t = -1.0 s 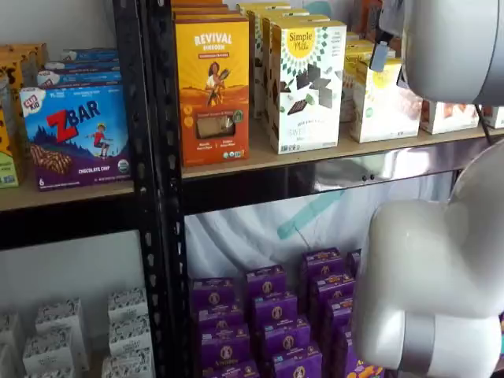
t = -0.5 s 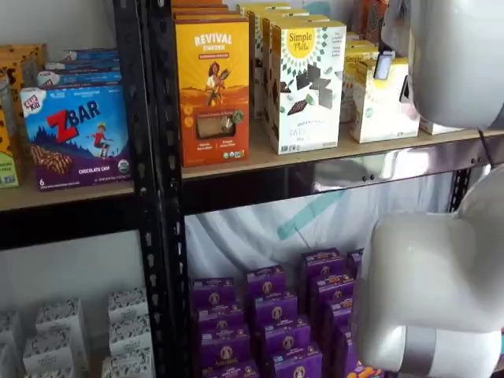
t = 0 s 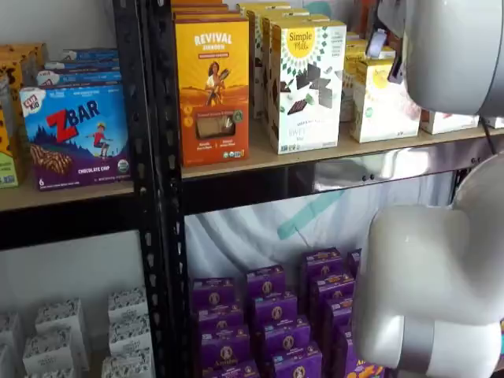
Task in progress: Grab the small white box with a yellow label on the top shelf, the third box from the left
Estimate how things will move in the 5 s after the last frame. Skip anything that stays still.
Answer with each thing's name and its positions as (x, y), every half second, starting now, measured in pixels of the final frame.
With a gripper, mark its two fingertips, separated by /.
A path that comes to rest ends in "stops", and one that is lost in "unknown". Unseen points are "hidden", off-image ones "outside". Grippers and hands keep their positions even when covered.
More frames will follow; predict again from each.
robot gripper: (372, 56)/(395, 82) (368, 44)/(384, 76) (370, 56)/(391, 84) (373, 65)/(395, 97) (373, 67)/(394, 96) (374, 69)/(391, 95) (376, 72)/(390, 94) (377, 74)/(388, 92) (378, 75)/(387, 93) (379, 75)/(388, 93) (383, 70)/(392, 88)

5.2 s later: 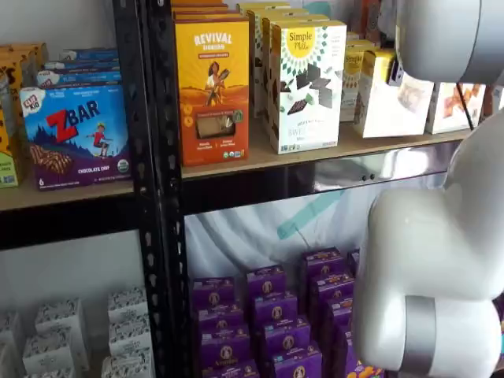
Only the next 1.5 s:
small white box with yellow label: (393, 93) (408, 95) (412, 103) (413, 115)
robot gripper: (385, 67)/(395, 85) (399, 67)/(409, 86) (403, 72)/(414, 93) (406, 83)/(417, 104)

